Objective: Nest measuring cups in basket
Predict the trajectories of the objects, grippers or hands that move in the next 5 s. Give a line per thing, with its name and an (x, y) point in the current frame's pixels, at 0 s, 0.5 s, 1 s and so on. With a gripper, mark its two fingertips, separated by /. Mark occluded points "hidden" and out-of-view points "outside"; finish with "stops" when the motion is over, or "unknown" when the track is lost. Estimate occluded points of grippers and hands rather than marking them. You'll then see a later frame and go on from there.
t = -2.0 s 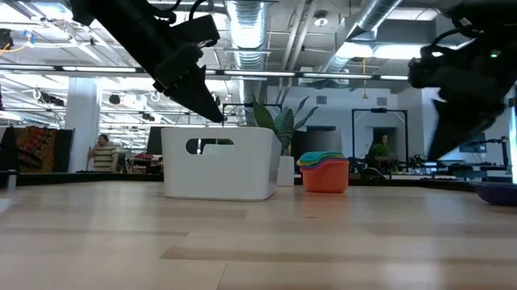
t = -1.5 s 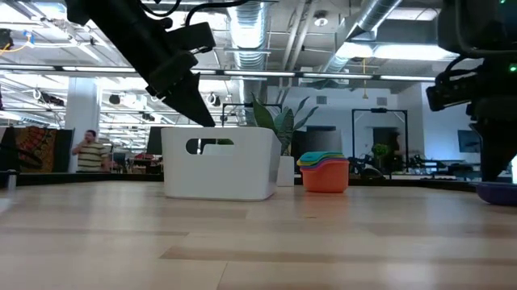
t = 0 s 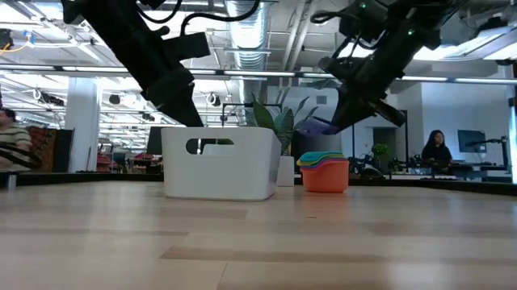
purple measuring cup: (317, 127) (321, 153) (321, 155) (321, 156) (317, 155) (312, 154) (307, 153) (308, 148) hidden hidden hidden
stack of colorful measuring cups: (324, 172) (324, 172) (324, 172) (324, 172) (322, 172) (317, 171) (312, 169) (316, 163) (299, 154) (266, 146) (232, 137)
robot's left gripper: (202, 126)/(205, 129) (198, 128)/(201, 132) (191, 132)/(192, 137) (193, 129)/(196, 134) (202, 125)/(204, 129) (203, 125)/(206, 130) (203, 126)/(206, 130) (202, 126)/(205, 130) (183, 132)/(187, 137) (174, 94)/(181, 96) (169, 93)/(176, 94)
robot's right gripper: (329, 130)/(332, 132) (328, 148)/(336, 153) (338, 127)/(341, 130) (348, 129)/(335, 120) (342, 174)/(327, 155) (334, 179)/(323, 162) (328, 174)/(325, 170) (332, 165)/(328, 161) (319, 123)/(316, 120) (268, 99)/(266, 97) (250, 141)/(246, 137)

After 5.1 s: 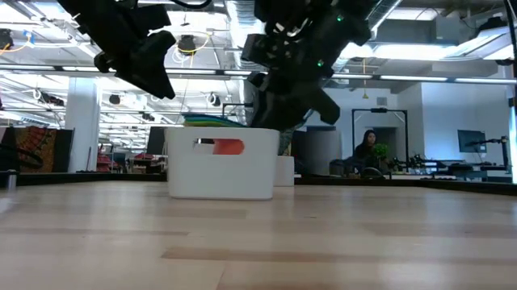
white plastic basket: (222, 163) (234, 163) (246, 163) (251, 164) stops
stack of colorful measuring cups: (225, 135) (233, 136) (240, 137) (243, 140) (247, 152) (249, 158) stops
robot's left gripper: (169, 93)/(176, 94) (169, 93)/(176, 94) (169, 93)/(176, 94) (169, 94)/(176, 95) (169, 93)/(175, 94) (154, 73)/(160, 72) (195, 61)/(196, 56) (159, 53)/(157, 45) (134, 56)/(130, 48) (135, 74)/(131, 68) (134, 74)/(130, 68)
robot's right gripper: (251, 144)/(247, 141) (277, 157)/(273, 154) (284, 155)/(279, 152) (272, 147)/(271, 146) (279, 148)/(274, 145) (274, 62)/(273, 72) outside (393, 10)/(393, 11) (418, 4)/(417, 5) (428, 13)/(427, 14) (431, 20)/(430, 21)

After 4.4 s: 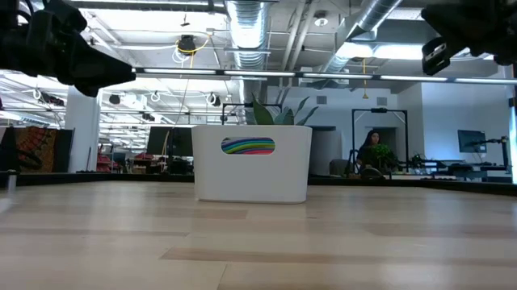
robot's left gripper: (135, 75)/(131, 69) (135, 74)/(130, 69) (134, 74)/(130, 68) (133, 90)/(132, 90) stops
robot's right gripper: (427, 9)/(427, 9) (431, 20)/(430, 21) (431, 21)/(430, 22) (429, 30)/(427, 31) (430, 44)/(426, 48) (430, 59)/(428, 61) (433, 73)/(429, 77) stops

